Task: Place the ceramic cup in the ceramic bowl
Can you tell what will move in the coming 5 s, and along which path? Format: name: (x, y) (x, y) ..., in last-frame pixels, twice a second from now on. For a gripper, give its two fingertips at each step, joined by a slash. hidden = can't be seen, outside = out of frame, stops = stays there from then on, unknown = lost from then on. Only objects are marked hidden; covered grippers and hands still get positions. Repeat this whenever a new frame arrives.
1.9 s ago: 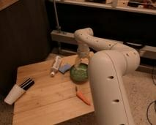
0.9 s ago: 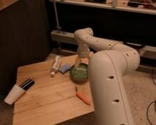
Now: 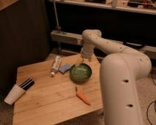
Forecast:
robot's right gripper: (76, 66)/(87, 62) (74, 66)/(83, 62) (60, 69)/(68, 66) (46, 72)/(53, 70) (40, 79)/(47, 75) (33, 85)/(41, 79) (27, 88)/(36, 81) (21, 89)/(30, 82) (17, 87)/(26, 81) (12, 91)/(21, 86) (10, 93)/(18, 88)

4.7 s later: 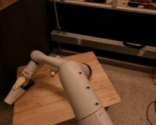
white cup: (14, 94) (14, 94) (14, 95) (17, 94) (28, 84) (34, 75) (37, 69) (46, 68) (57, 68) (69, 66) (77, 66)
black striped block: (27, 84) (27, 84) (28, 85) (32, 85) (42, 78) (49, 73) (52, 70) (52, 69) (51, 68) stops
white toothpaste tube: (56, 65) (56, 65) (56, 65) (56, 65) (57, 65) (57, 64) (57, 64) (57, 63) (57, 62) stops
blue sponge: (65, 69) hidden hidden hidden (65, 69) (67, 68) (69, 67) stops
robot's right gripper: (11, 92)/(19, 87) (10, 94)/(17, 89) (12, 96)/(16, 93) (20, 92)/(20, 92) (31, 79)/(32, 79) (39, 70)/(39, 70) (40, 68)/(40, 68) (42, 62)/(42, 62) (50, 62)/(50, 62) (69, 63)/(70, 62) (75, 62)/(75, 61)

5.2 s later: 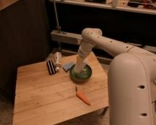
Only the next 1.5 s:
white cup: (80, 66) (80, 68) (80, 71) (80, 72)
robot's right gripper: (78, 62)/(78, 62) (76, 68)/(81, 64) (73, 71)/(82, 64) (73, 71)/(81, 64)

